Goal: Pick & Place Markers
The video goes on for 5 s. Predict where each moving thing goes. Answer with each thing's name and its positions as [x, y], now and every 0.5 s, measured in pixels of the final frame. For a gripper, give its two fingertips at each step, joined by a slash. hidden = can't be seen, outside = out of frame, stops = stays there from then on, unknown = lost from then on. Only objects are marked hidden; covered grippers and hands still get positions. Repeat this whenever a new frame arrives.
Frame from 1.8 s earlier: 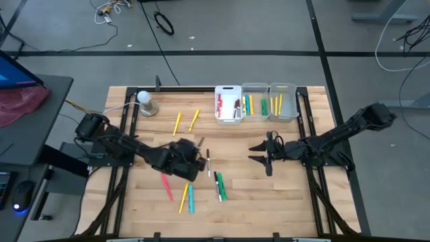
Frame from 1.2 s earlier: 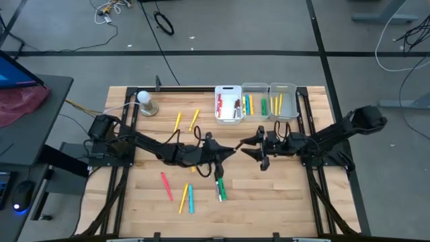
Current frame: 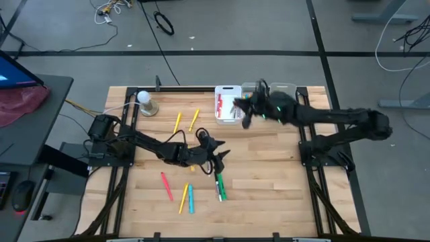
brown-capped marker: [234, 106] [234, 105] [233, 105] [231, 104] [227, 103] [224, 104] stops
robot's left gripper: [226, 144]/[230, 153] [225, 145]/[230, 153] [225, 145]/[230, 153] [225, 145]/[230, 153] [225, 145]/[230, 153] [224, 147]/[228, 155] [211, 150]/[215, 156] [188, 154]/[192, 156] [183, 150]/[193, 153] [186, 153]/[193, 155] [195, 149]/[198, 150]
robot's right gripper: [234, 102]/[235, 101] [225, 98]/[226, 97] [226, 99]/[227, 99] [228, 101]/[230, 100] [231, 91]/[232, 90] [236, 98]/[238, 95] [249, 150]/[249, 148] [250, 158]/[249, 155] [249, 154]/[249, 144] [249, 155]/[249, 145] [251, 156]/[252, 148]

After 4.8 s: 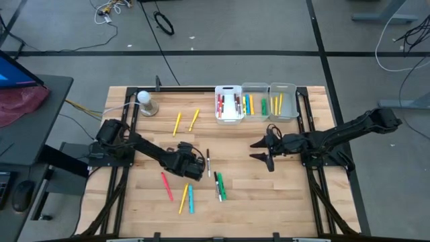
thick orange-yellow highlighter: hidden hidden [234, 151] [234, 150] [237, 143] [245, 125] [252, 106] [254, 103] [256, 104] [258, 104] [260, 105]
robot's left gripper: [190, 152]/[193, 153] [221, 147]/[223, 148] [238, 146]/[239, 149] [238, 145]/[239, 148] [235, 140]/[239, 148] [229, 136]/[234, 144] [229, 135]/[234, 144] [229, 136]/[234, 144] [228, 137]/[234, 145] [195, 129]/[202, 134] [176, 127]/[185, 130]
robot's right gripper: [250, 155]/[250, 147] [252, 157]/[252, 149] [243, 159]/[242, 150] [226, 159]/[226, 152] [232, 148]/[232, 146] [254, 105]/[255, 104] [254, 106]/[256, 105] [255, 108]/[258, 107] [254, 104]/[259, 102] [247, 124]/[249, 118] [253, 161]/[254, 155]

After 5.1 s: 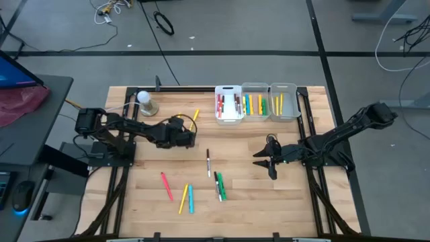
thin yellow highlighter: [177, 124] [177, 124] [173, 124] [194, 133] [218, 145] [229, 149] [230, 151] [247, 137] [273, 112] [276, 106] [277, 104]
robot's left gripper: [177, 127]/[187, 130] [171, 125]/[179, 126] [171, 128]/[173, 129] [189, 134]/[190, 134] [219, 146]/[220, 148] [226, 152]/[227, 153] [227, 151]/[227, 154] [225, 150]/[227, 157] [224, 143]/[227, 151] stops
robot's right gripper: [253, 162]/[253, 156] [250, 159]/[251, 153] [250, 159]/[251, 153] [250, 159]/[251, 152] [244, 158]/[244, 150] [234, 156]/[235, 144] [231, 152]/[231, 147] [238, 142]/[239, 140] [277, 102]/[278, 101] stops

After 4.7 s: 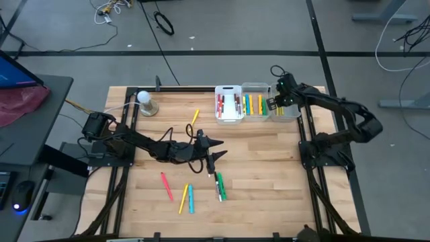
thin yellow highlighter: [183, 198] [183, 198] [183, 198] [183, 198] hidden hidden hidden hidden [185, 182] [212, 173] [238, 164]
blue highlighter: [191, 199] [191, 199] [191, 199] [191, 199] [191, 199] [191, 199] [191, 199] [191, 199] [196, 199] [199, 200] [202, 200]
robot's left gripper: [224, 142]/[227, 151] [224, 142]/[227, 151] [224, 146]/[227, 155] [219, 150]/[223, 159] [209, 162]/[215, 171] [184, 185]/[191, 191] [178, 195]/[186, 200] [181, 192]/[186, 195] [182, 178]/[183, 178] [214, 153]/[215, 154] [247, 160]/[247, 162]
robot's right gripper: [277, 101]/[279, 101] [277, 101]/[280, 100] [276, 100]/[282, 98] [264, 102]/[269, 98] [247, 154]/[247, 147] [252, 165]/[252, 159] [251, 164]/[250, 157] [251, 164]/[250, 157] [250, 161]/[250, 154] [249, 156]/[250, 149] [248, 165]/[246, 152]

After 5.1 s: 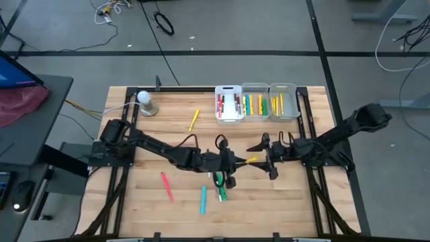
thin yellow highlighter: [243, 163] [245, 161] [255, 145] [282, 102] stops
blue highlighter: [203, 200] [210, 200] [215, 200] stops
robot's left gripper: [247, 162]/[247, 163] [247, 161]/[247, 163] [239, 154]/[242, 164] [237, 151]/[241, 162] [237, 151]/[241, 162] [237, 151]/[241, 162] [237, 151]/[241, 162] [237, 151]/[241, 162] [230, 149]/[234, 158] [198, 151]/[204, 156] [202, 153]/[210, 157]
robot's right gripper: [249, 164]/[246, 151] [249, 161]/[248, 157] [252, 146]/[253, 145] [284, 97]/[285, 97] [278, 96]/[280, 96] [276, 102]/[279, 101] [275, 102]/[279, 101] [271, 99]/[275, 97] [271, 90]/[273, 88] [255, 147]/[255, 147] [257, 165]/[257, 163]

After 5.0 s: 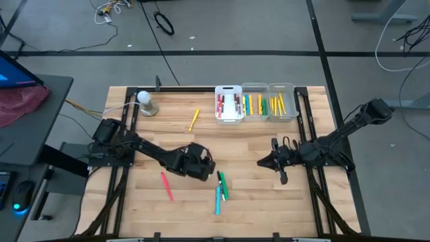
dark-capped grey marker: hidden hidden [206, 161] [215, 143] [225, 120] [235, 97] hidden hidden hidden hidden hidden
robot's left gripper: [202, 153]/[210, 157] [205, 154]/[211, 157] [204, 155]/[208, 156] [206, 154]/[207, 154] [232, 130]/[233, 131] [235, 96]/[236, 97] [232, 103]/[233, 104] [230, 101]/[231, 101] [232, 103]/[234, 103] [230, 104]/[232, 105] [229, 104]/[231, 105]

